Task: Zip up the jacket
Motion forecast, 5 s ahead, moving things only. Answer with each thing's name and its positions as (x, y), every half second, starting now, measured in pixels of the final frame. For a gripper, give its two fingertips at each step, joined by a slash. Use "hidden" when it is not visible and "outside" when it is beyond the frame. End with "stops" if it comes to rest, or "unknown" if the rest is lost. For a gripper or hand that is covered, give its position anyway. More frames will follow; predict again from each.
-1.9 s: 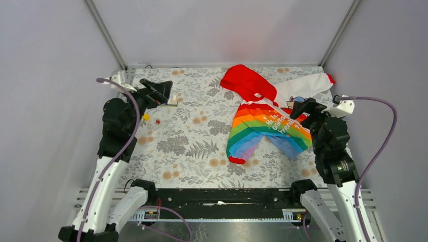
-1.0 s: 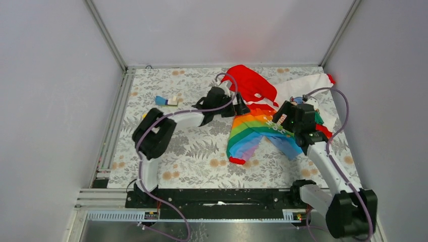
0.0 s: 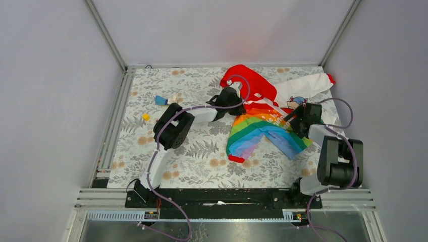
rainbow jacket with red hood: (274, 112) (274, 112) (269, 109) (259, 107) stops
robot's left gripper: (245, 112)/(245, 112) (243, 113)/(243, 113) (236, 108)/(237, 108) (225, 105)/(225, 105) (220, 97)/(235, 98) (252, 93)/(266, 97) (258, 112)/(270, 116) (260, 113)/(271, 118) (265, 118)/(275, 121) (264, 125)/(269, 120) (273, 129)/(277, 124)
robot's right gripper: (285, 119)/(294, 130) (271, 92)/(278, 100) (253, 82)/(259, 90) (242, 75)/(250, 82) (280, 106)/(293, 114) (291, 125)/(297, 133) (290, 125)/(293, 131) (287, 129)/(287, 129) (284, 124)/(284, 124) (281, 125)/(281, 125) (279, 129)/(279, 129)

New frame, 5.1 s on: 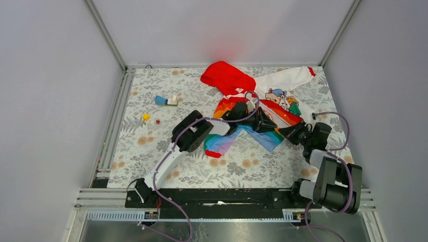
robot's right gripper: (279, 129)/(279, 129) (280, 129)/(284, 135) (278, 133)/(280, 137) (277, 134)/(277, 134) (278, 132)/(278, 132) (294, 127)/(298, 133) (309, 129)/(311, 137) (307, 127)/(309, 134) (303, 127)/(305, 133) (301, 130)/(303, 135) (299, 131)/(301, 136)

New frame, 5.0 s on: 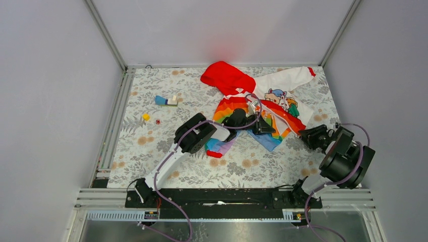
robot's right gripper: (299, 131)/(301, 136) (298, 131)/(300, 135) (299, 135)/(300, 135) (298, 134)/(298, 134) (292, 129)/(292, 129) (285, 132)/(285, 132) (286, 129)/(286, 129) (291, 125)/(291, 125) stops

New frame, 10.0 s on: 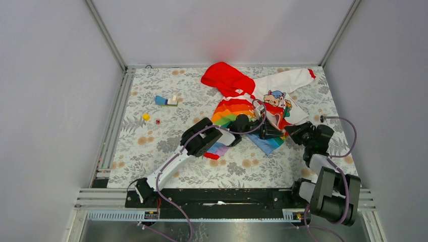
robot's right gripper: (285, 127)/(285, 127) (283, 128)/(288, 135) (286, 129)/(291, 135) (285, 131)/(288, 133) (286, 129)/(288, 131) (286, 129)/(287, 130) (285, 126)/(287, 128) (281, 128)/(284, 131) (276, 127)/(278, 129) (283, 128)/(284, 129) (279, 131)/(282, 132)

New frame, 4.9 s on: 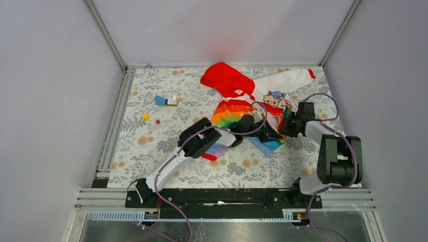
robot's left gripper: (281, 138)/(281, 138) (281, 138)/(281, 138) (281, 138)/(281, 138) (281, 138)/(281, 138) (281, 138)/(281, 138) (280, 136)/(280, 136) (280, 136)/(280, 136) (279, 134)/(279, 134) (277, 130)/(277, 130) stops
robot's right gripper: (279, 131)/(282, 132) (277, 130)/(277, 130) (279, 120)/(279, 120) (281, 126)/(283, 127) (278, 131)/(279, 133) (276, 128)/(276, 128) (278, 125)/(278, 125) (276, 123)/(276, 123) (273, 119)/(273, 119) (272, 118)/(272, 118) (270, 116)/(270, 116)

